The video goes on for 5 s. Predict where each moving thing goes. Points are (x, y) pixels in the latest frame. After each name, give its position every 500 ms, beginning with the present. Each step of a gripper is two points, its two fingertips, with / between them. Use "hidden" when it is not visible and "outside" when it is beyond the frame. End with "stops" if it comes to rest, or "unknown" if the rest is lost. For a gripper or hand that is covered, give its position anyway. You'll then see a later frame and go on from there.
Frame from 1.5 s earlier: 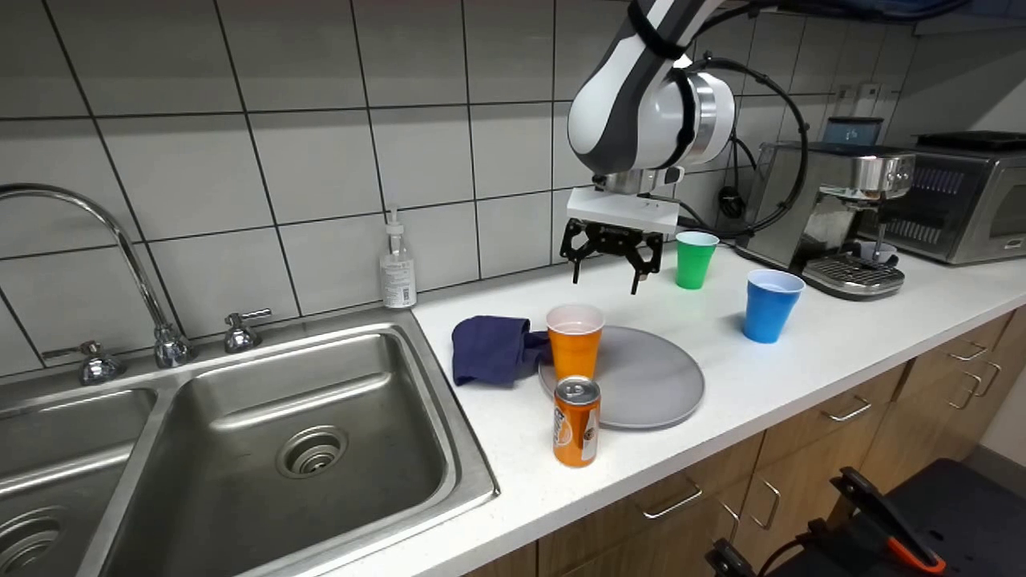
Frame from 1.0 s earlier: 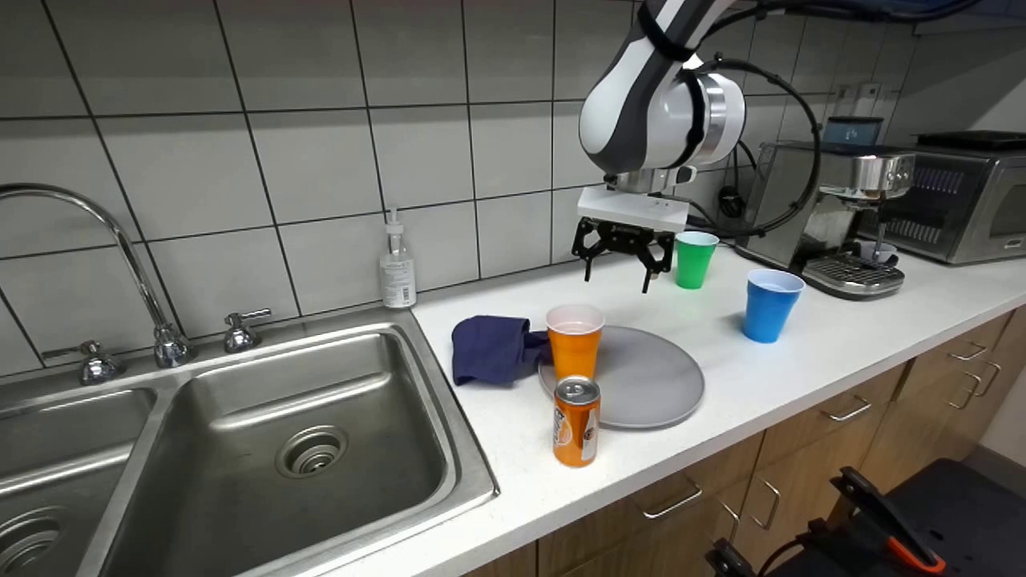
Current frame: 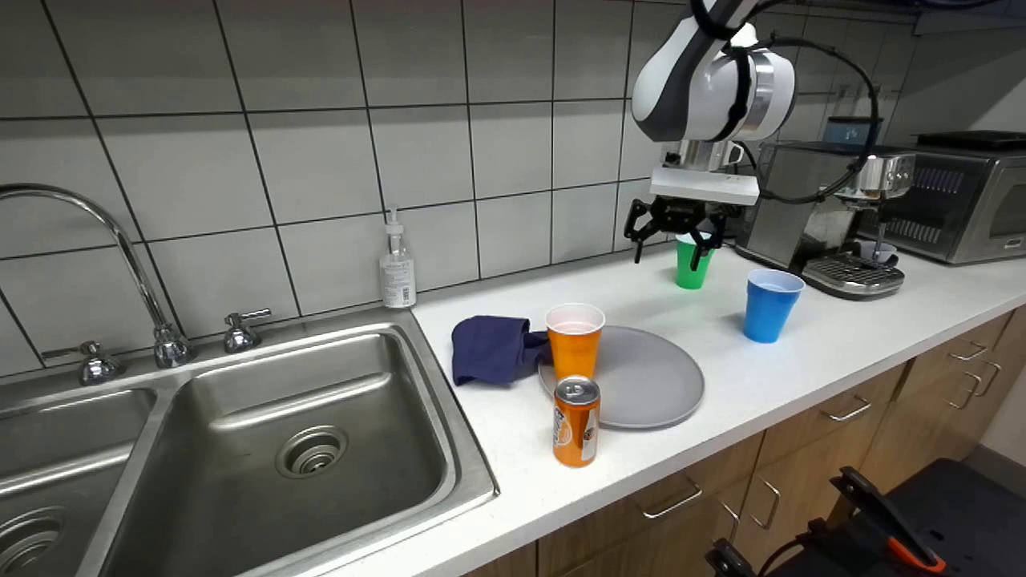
gripper: (690, 268)/(639, 263) (717, 257)/(668, 254) (732, 259)/(685, 258) (748, 260)/(702, 260) (760, 265)/(713, 265) (761, 267)/(714, 267) (761, 267)/(714, 267) (761, 272)/(714, 272) (761, 281)/(715, 282) (759, 289)/(724, 290) (751, 293)/(743, 293)

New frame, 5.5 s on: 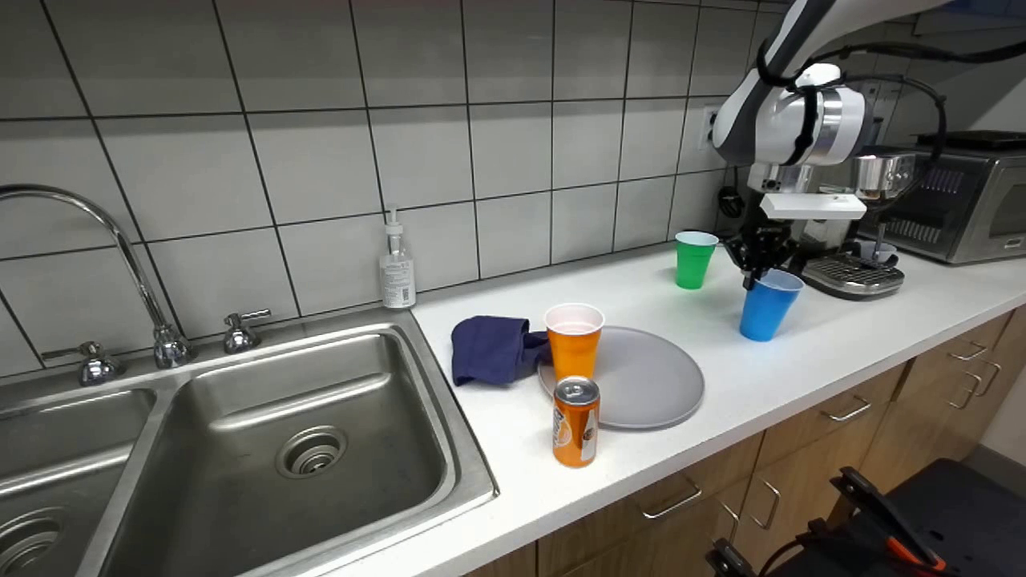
blue plastic cup: (769, 303) (763, 294) (756, 288) (744, 295) (722, 306) (705, 318) (688, 328) (680, 337) (681, 340) stops
gripper: (752, 290)/(749, 290) (747, 274)/(745, 274) (751, 273)/(749, 273) (744, 281)/(743, 282) (723, 294)/(722, 295) (707, 307)/(707, 308) (691, 320)/(691, 321) (684, 328)/(684, 330) (685, 332)/(685, 333) (687, 337)/(688, 339) (686, 330)/(691, 348)

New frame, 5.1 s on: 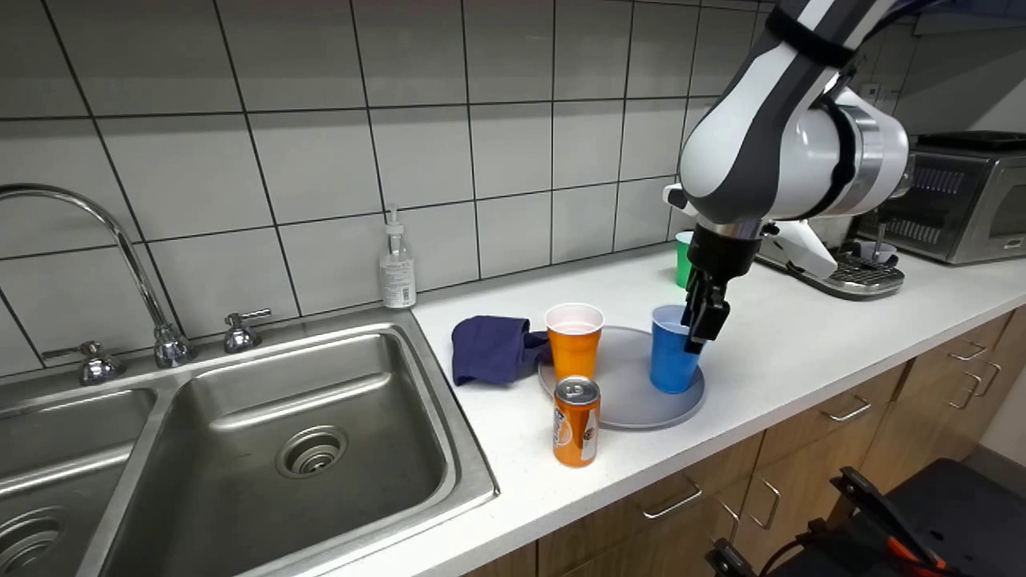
gripper: (686, 325)/(692, 350) (684, 298)/(687, 332) (684, 262)/(676, 289) (695, 244)/(679, 266) (702, 239)/(679, 257) (704, 239)/(680, 256) (703, 240)/(678, 257) (705, 236)/(677, 251) (706, 231)/(675, 244) stops

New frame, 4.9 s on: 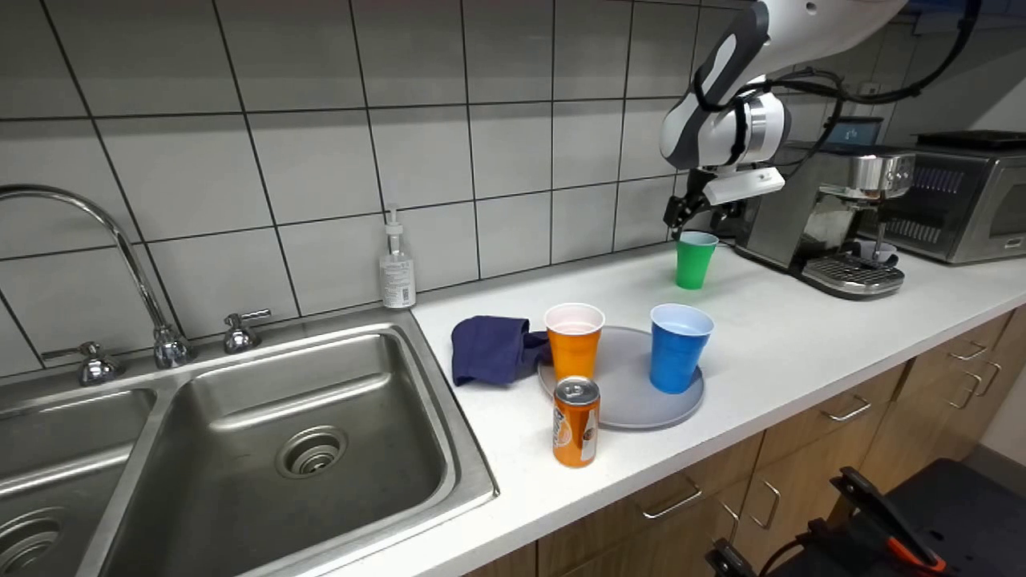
gripper: (712, 229)/(678, 240) (707, 233)/(672, 244) (702, 238)/(669, 248) (700, 243)/(666, 253) (691, 250)/(672, 256) (683, 252)/(681, 252) (684, 247)/(683, 248) (678, 237)/(677, 238) (680, 236)/(679, 236) (680, 243)/(678, 243) (671, 245)/(669, 245)

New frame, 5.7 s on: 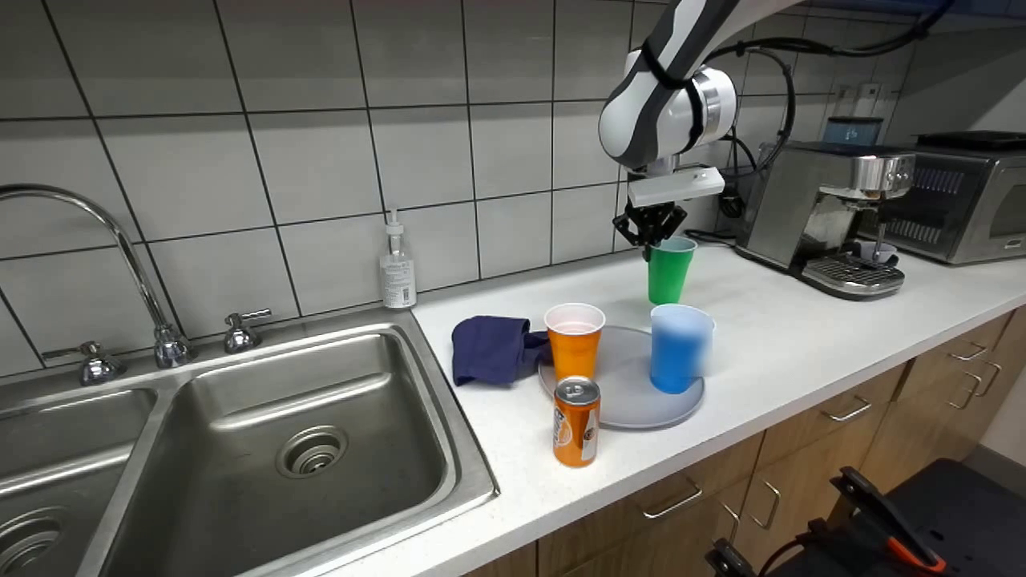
green plastic cup: (669, 269) (659, 281) (649, 292) (644, 303) (640, 307) (641, 312) (639, 314) (635, 318) stops
gripper: (649, 259)/(647, 259) (637, 266)/(635, 267) (628, 276)/(626, 276) (622, 286)/(620, 287) (619, 289)/(616, 289) (619, 295)/(617, 295) (618, 296)/(616, 296) (613, 300)/(611, 300) (614, 305)/(611, 305) (626, 303)/(594, 304) (632, 283)/(580, 286)

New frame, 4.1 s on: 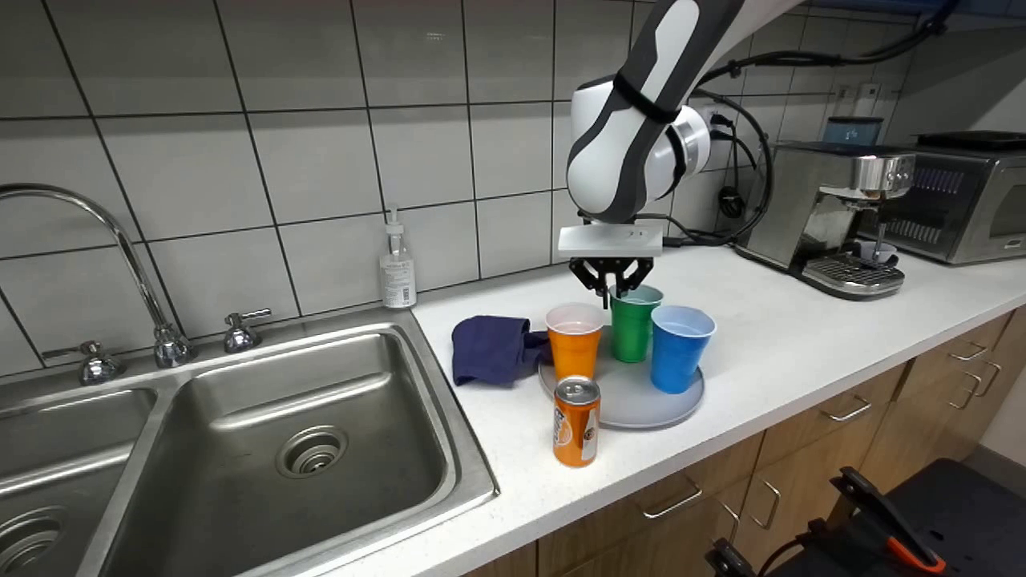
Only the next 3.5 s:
gripper: (617, 306)/(607, 306) (629, 299)/(589, 301) (631, 278)/(579, 281) (635, 264)/(583, 271) (671, 255)/(624, 265) (708, 245)/(667, 256) (737, 244)/(700, 257) (737, 245)/(701, 257)

